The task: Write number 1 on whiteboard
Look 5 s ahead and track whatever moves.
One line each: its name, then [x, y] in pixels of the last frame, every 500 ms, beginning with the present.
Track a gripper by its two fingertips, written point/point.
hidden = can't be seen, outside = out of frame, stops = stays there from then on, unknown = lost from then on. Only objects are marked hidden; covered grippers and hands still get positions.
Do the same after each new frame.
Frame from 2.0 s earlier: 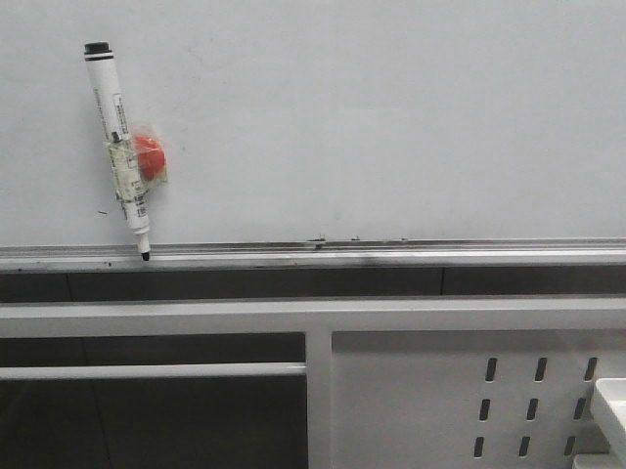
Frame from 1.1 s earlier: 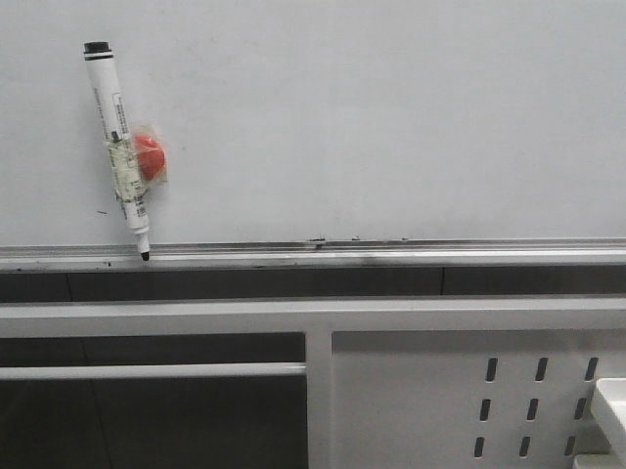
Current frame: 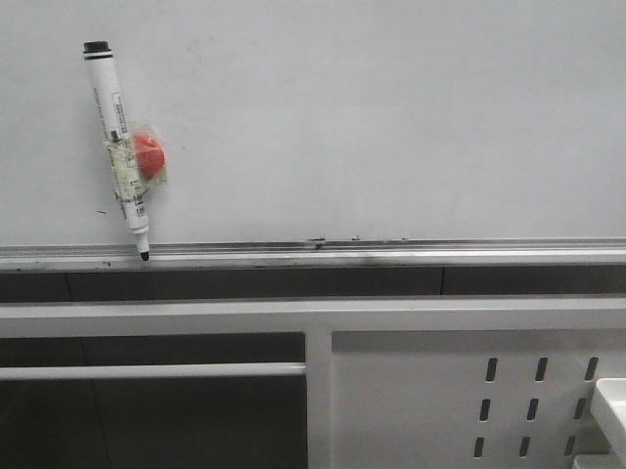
white marker with taped red magnet: [123, 149] [123, 149] [123, 149] [124, 149] [124, 149] [151, 165] [278, 242] [273, 314] [291, 281] stops
left gripper: outside outside outside [99, 198]/[57, 187] [141, 214]/[103, 205] [196, 248]/[162, 238] [304, 357]/[279, 333] [246, 410]/[227, 363] [268, 375]/[245, 327] [273, 363]/[251, 318] [275, 371]/[251, 322]
right gripper: outside outside outside outside outside outside outside [494, 291]/[497, 199] [339, 251]/[373, 176] [258, 309]/[269, 274] [277, 272]/[289, 234]

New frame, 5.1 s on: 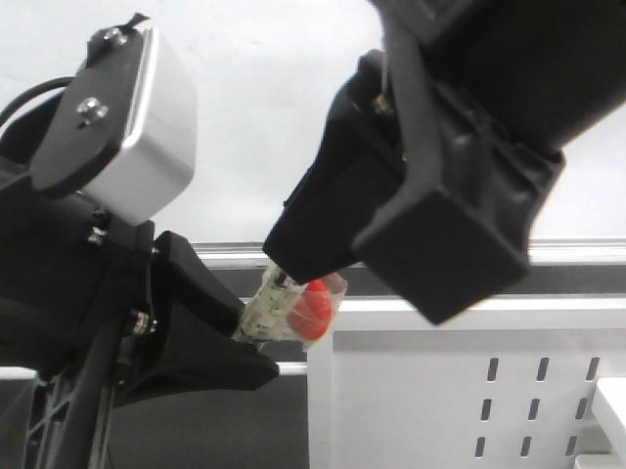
white marker with taped red magnet: [293, 279] [294, 156] [417, 79] [437, 5] [428, 0] [416, 0] [391, 46] [379, 161] [391, 275] [355, 155] [331, 124]
left gripper: [275, 372]/[251, 322] [258, 241]/[206, 173] [166, 49]/[117, 10] outside outside outside outside outside outside [188, 279]/[158, 193] [273, 270]/[228, 178]
right gripper: [281, 265]/[293, 227] [287, 135]/[295, 108] [406, 102]/[415, 70] outside outside outside outside [384, 138]/[385, 112] [401, 251]/[402, 202] [367, 116]/[366, 71] [342, 76]/[332, 44]

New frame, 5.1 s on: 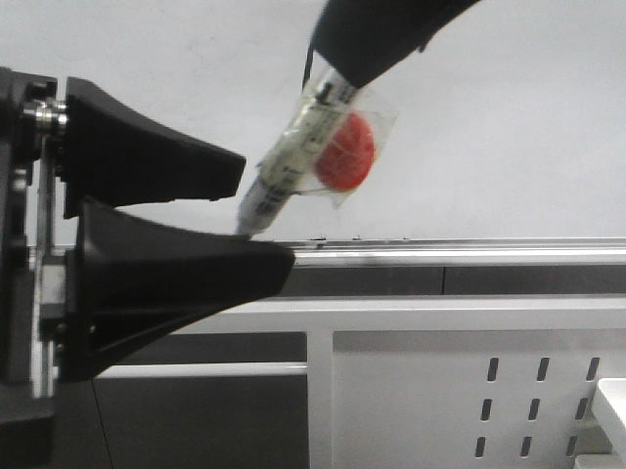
white marker with taped red magnet: [326, 118] [304, 130] [299, 125] [193, 98] [113, 131] [116, 188] [127, 138] [136, 117] [137, 129] stops
left gripper: [290, 268]/[242, 175] [293, 234]/[259, 176] [291, 232]/[250, 186] [207, 192]/[163, 167] [137, 213]/[96, 202] [135, 264]/[99, 255] [154, 210]/[116, 204] [172, 188]/[131, 182] [176, 199]/[136, 192] [192, 196]/[133, 184] [181, 205]/[111, 190]
right gripper: [337, 68]/[325, 39] [308, 87]/[296, 56] [300, 78]/[287, 47] outside outside [527, 43]/[495, 8] [547, 50]/[513, 11] [538, 48]/[506, 10] stops

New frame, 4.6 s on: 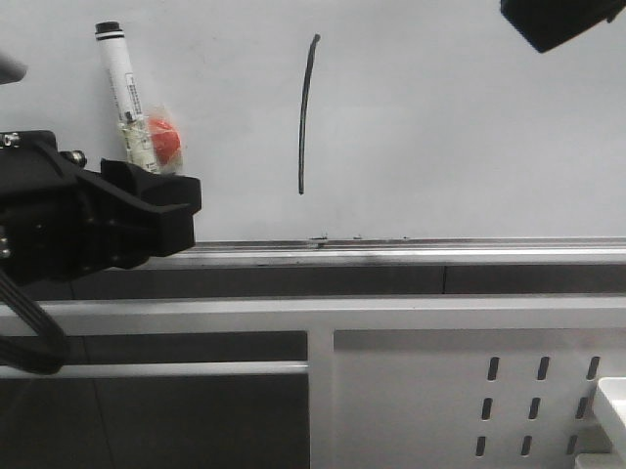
left gripper: [199, 194]/[131, 180] [176, 207]/[106, 192] [124, 197]/[67, 186] [80, 189]/[34, 180] [117, 173]/[70, 164] [246, 75]/[210, 54] outside outside outside outside outside

